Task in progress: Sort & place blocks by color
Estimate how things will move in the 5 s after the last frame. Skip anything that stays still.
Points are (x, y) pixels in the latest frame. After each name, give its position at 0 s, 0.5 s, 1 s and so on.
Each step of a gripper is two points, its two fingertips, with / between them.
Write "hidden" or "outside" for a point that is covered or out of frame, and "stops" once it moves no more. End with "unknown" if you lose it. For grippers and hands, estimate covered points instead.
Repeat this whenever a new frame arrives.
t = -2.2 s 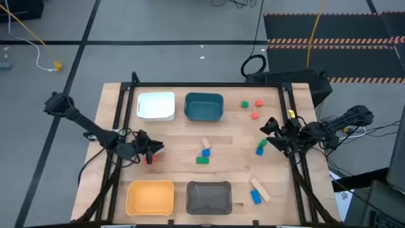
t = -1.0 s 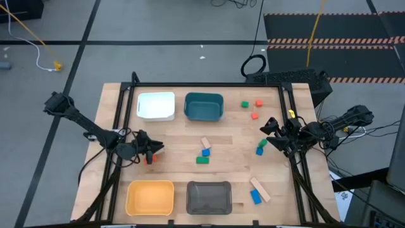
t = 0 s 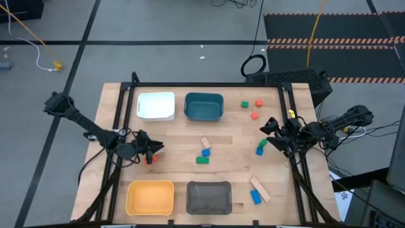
robot's left gripper: (163, 144)/(164, 146) (163, 144)/(164, 146) (163, 144)/(164, 146) (166, 139)/(167, 142) (167, 142)/(167, 144) (167, 144)/(167, 146) (168, 148)/(168, 151) (168, 153)/(169, 156) (166, 153)/(169, 160) (158, 143)/(162, 151) (157, 147)/(162, 154)

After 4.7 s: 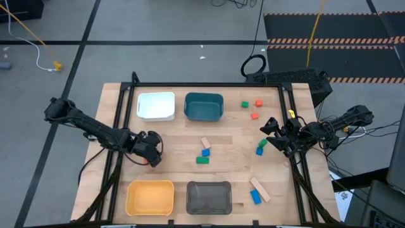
plain wooden block: hidden hidden (172, 146) (188, 124) (192, 117) (195, 110) (198, 107) (199, 111) stops
robot's left gripper: (157, 146)/(161, 153) (160, 148)/(164, 154) (174, 145)/(176, 149) (190, 121)/(192, 126) (192, 108)/(195, 112) (199, 103)/(203, 107) (198, 104)/(202, 109) (202, 107)/(205, 114) (198, 140)/(199, 148) (197, 158)/(198, 168) (198, 151)/(200, 165)

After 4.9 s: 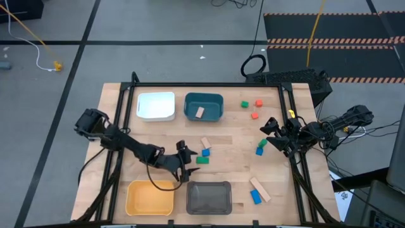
green rectangular block: (202, 160) (202, 160) (202, 160) (200, 153) (188, 130) (170, 111) (160, 109) hidden hidden hidden hidden
robot's left gripper: (198, 153)/(200, 167) (200, 153)/(201, 166) (200, 157)/(201, 163) (201, 154)/(202, 160) (189, 123)/(192, 129) (162, 104)/(167, 108) (150, 106)/(156, 108) (149, 107)/(155, 109) (155, 107)/(161, 110) (177, 121)/(182, 129) (189, 140)/(191, 151)

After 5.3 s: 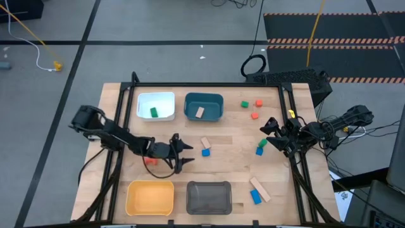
blue cube: (206, 153) (206, 153) (206, 153) (206, 153) (206, 153) (206, 153) (206, 153) (206, 153) (207, 156) (202, 173) (199, 186)
robot's left gripper: (193, 149)/(194, 160) (199, 149)/(201, 161) (200, 145)/(203, 157) (200, 147)/(203, 158) (202, 147)/(204, 159) (204, 147)/(207, 159) (204, 148)/(206, 153) (205, 151)/(206, 156) (208, 152)/(209, 157) (203, 173)/(202, 180) (203, 186)/(201, 193)

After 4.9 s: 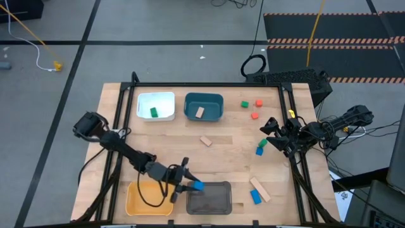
blue cube: (198, 186) (201, 190) (204, 195) (206, 200) (203, 206) stops
red arch block: hidden hidden (150, 161) (150, 161) hidden hidden hidden hidden hidden hidden (166, 151)
robot's left gripper: (201, 183)/(199, 190) (207, 194)/(205, 201) (206, 194)/(204, 200) (209, 193)/(206, 203) (193, 170)/(191, 180) (160, 152)/(161, 161) (148, 150)/(151, 159) (148, 152)/(150, 163) (153, 155)/(154, 161) (155, 153)/(156, 155) (168, 148)/(169, 151)

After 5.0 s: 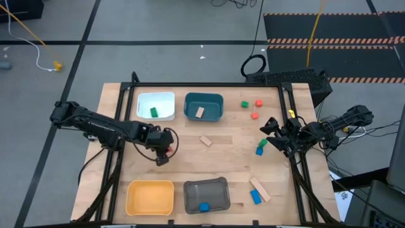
red arch block: (166, 151) (158, 170) (149, 189) (147, 195) (147, 193) (151, 193) hidden hidden (154, 193) stops
robot's left gripper: (168, 148)/(169, 151) (168, 170)/(168, 173) (150, 191)/(150, 194) (146, 192)/(147, 195) (147, 190)/(148, 193) (147, 188)/(150, 196) (163, 184)/(163, 193) (176, 175)/(176, 183) (184, 155)/(185, 162) (190, 137)/(192, 144) (191, 122)/(193, 129)
robot's right gripper: (267, 138)/(261, 130) (267, 139)/(261, 130) (267, 139)/(261, 130) (267, 139)/(261, 130) (267, 138)/(261, 130) (267, 139)/(261, 130) (267, 138)/(261, 130) (267, 139)/(261, 130) (273, 132)/(266, 124) (278, 118)/(274, 110) (268, 106)/(273, 103)

